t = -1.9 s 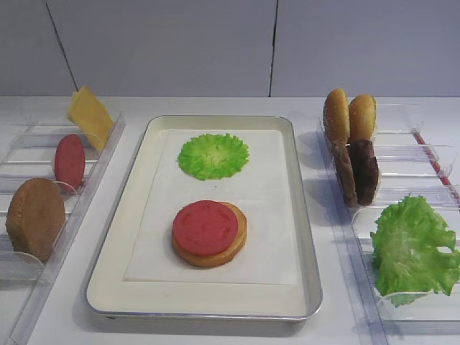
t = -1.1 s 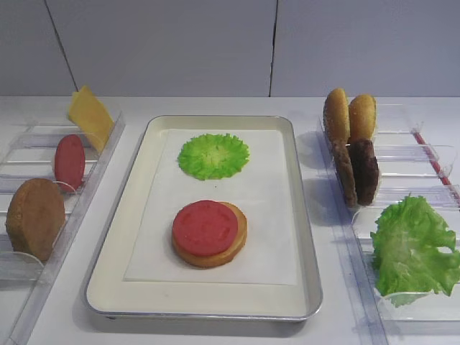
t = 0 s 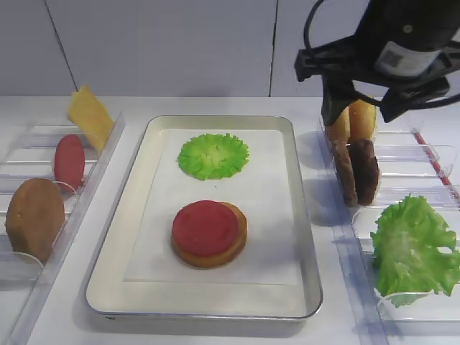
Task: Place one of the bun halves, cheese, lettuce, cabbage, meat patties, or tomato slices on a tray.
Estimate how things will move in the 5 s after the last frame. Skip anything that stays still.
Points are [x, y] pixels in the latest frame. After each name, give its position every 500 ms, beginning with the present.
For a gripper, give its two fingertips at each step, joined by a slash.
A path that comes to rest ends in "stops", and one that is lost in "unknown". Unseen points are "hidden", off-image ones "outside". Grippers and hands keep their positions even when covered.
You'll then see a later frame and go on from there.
brown meat patty: [344, 173] [344, 173] [344, 173] [345, 173] [347, 173] [348, 173] [317, 167] [261, 155] [205, 144] [207, 156] [194, 183]
robot's right gripper: [329, 119]/[375, 116] [309, 144]/[350, 140] [307, 157]/[347, 153] [309, 165]/[348, 161] [323, 164]/[342, 162] [335, 167]/[346, 166] [346, 141]/[358, 140] [292, 110]/[304, 111] [206, 126]/[216, 130] [212, 150]/[220, 156] [207, 163]/[213, 171]

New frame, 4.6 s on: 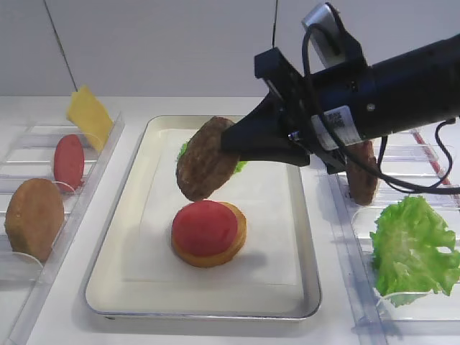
brown meat patty: [208, 159] [190, 189] [196, 213] [198, 213] [200, 213] [202, 213] [203, 213] [203, 214] [205, 216] [207, 218] [208, 220]
robot's right gripper: [222, 139]/[229, 146] [208, 170]/[213, 177] [212, 192]/[218, 199] [215, 194]/[221, 200] [219, 195]/[225, 201] [220, 195]/[229, 203] [219, 193]/[231, 205] [219, 194]/[232, 206] [223, 196]/[238, 209] [229, 198]/[245, 211] [254, 174]/[274, 182]

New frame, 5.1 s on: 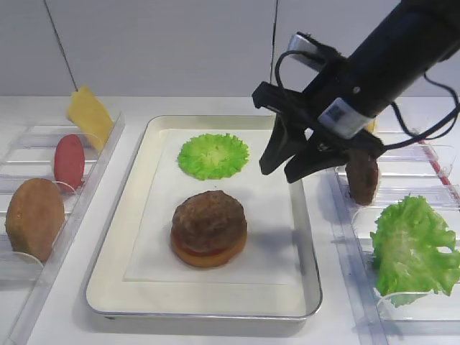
robot's right gripper: [262, 167]/[283, 175] [339, 151]/[368, 150] outside outside stops

